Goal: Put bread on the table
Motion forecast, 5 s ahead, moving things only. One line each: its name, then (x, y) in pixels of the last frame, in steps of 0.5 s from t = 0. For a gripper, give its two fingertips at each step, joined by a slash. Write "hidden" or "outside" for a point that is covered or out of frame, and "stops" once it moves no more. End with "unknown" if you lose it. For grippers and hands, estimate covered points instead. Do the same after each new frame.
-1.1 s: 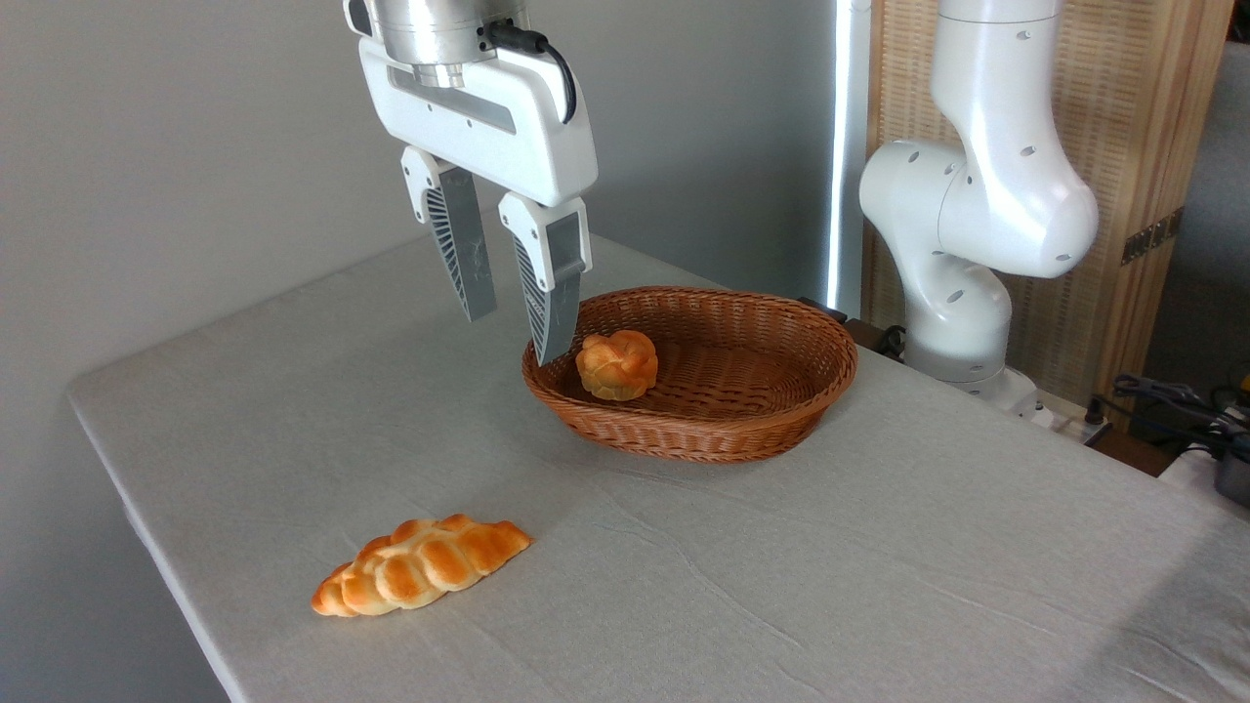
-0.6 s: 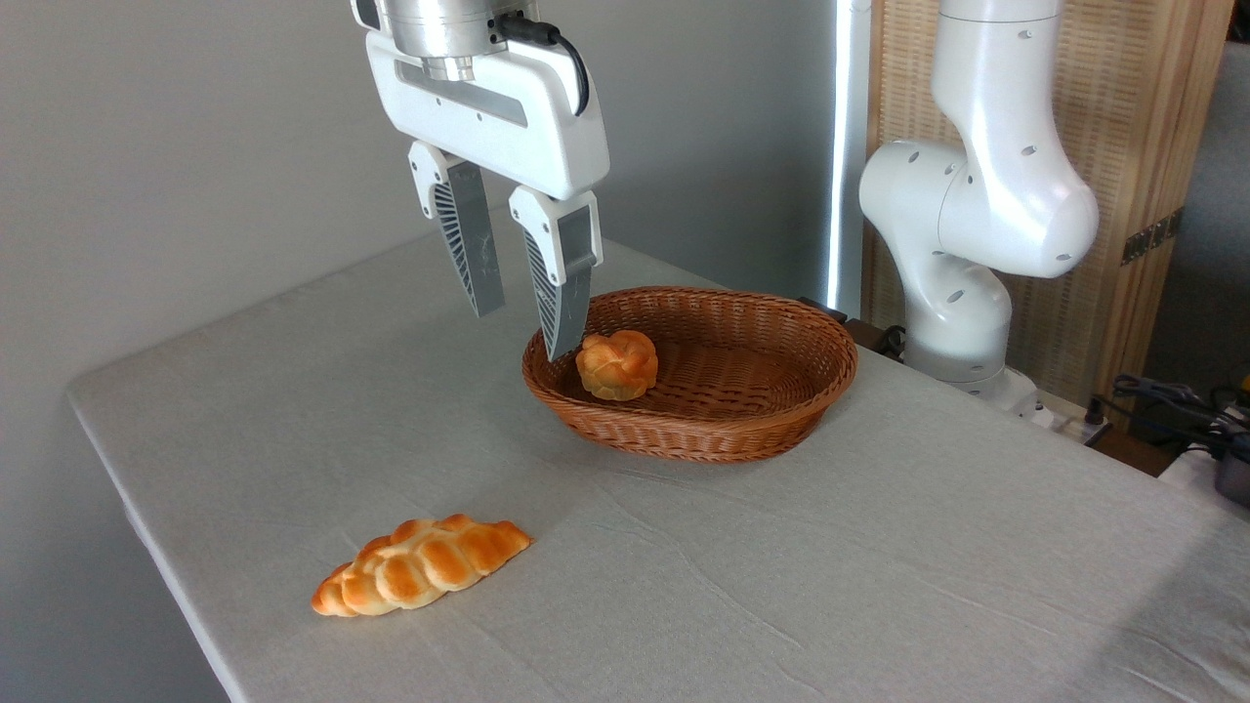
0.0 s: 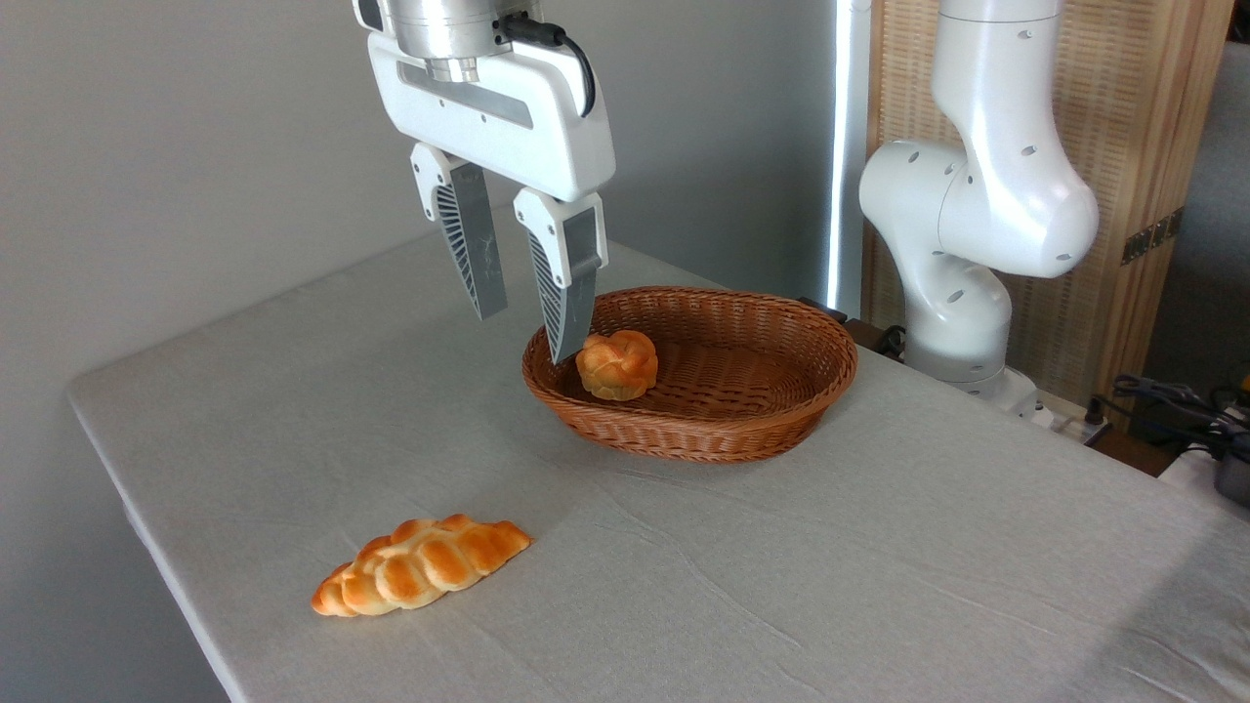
robot gripper: (492, 314)/(566, 359) (486, 307)/(559, 355) (482, 303)/(553, 350) (471, 285)/(523, 330) (537, 266)/(579, 306) (562, 266)/(596, 305) (566, 286)/(590, 325) (601, 321)/(621, 360) (617, 342)/(634, 378) (620, 352)/(631, 377) (621, 347)/(629, 366)

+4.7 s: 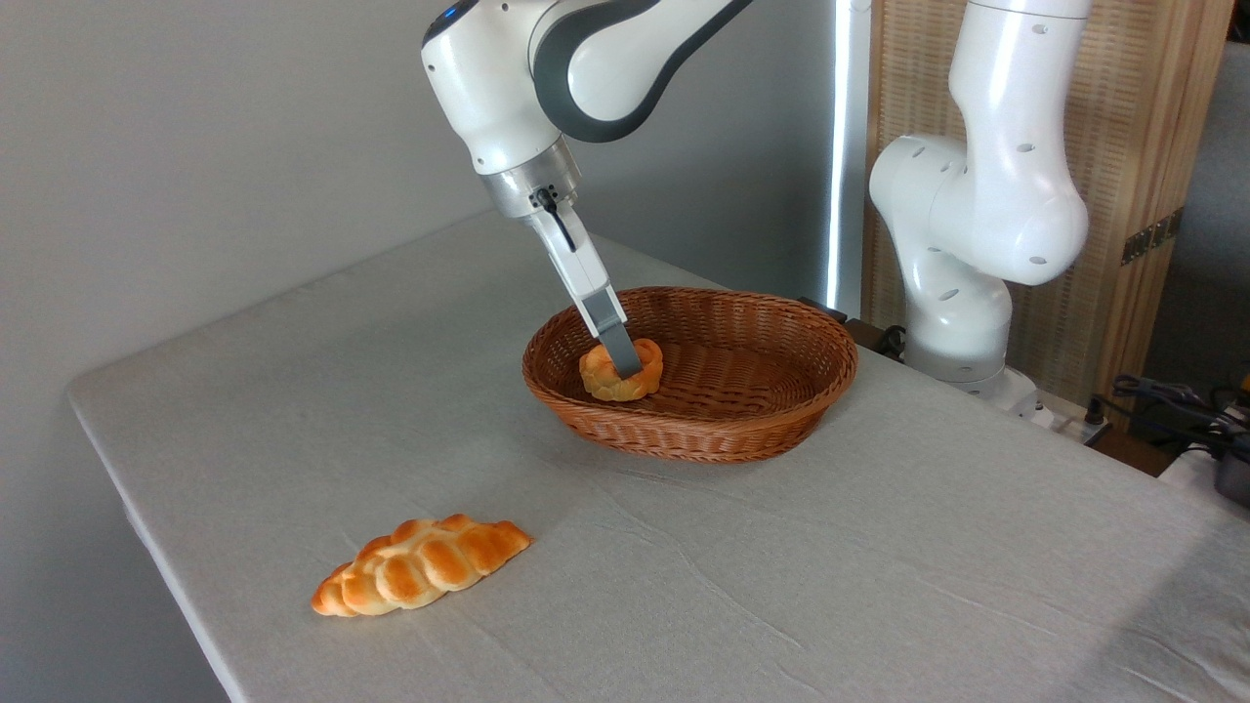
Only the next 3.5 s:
small round bread roll: (621, 369) (623, 363) (588, 406) (554, 448) (520, 490) stops
robot gripper: (621, 355)/(629, 375) (621, 342)/(629, 359) (583, 370)/(588, 395) (546, 398)/(547, 431) (508, 426)/(506, 467) (443, 340)/(502, 378) (474, 302)/(540, 347) (478, 307)/(545, 351)

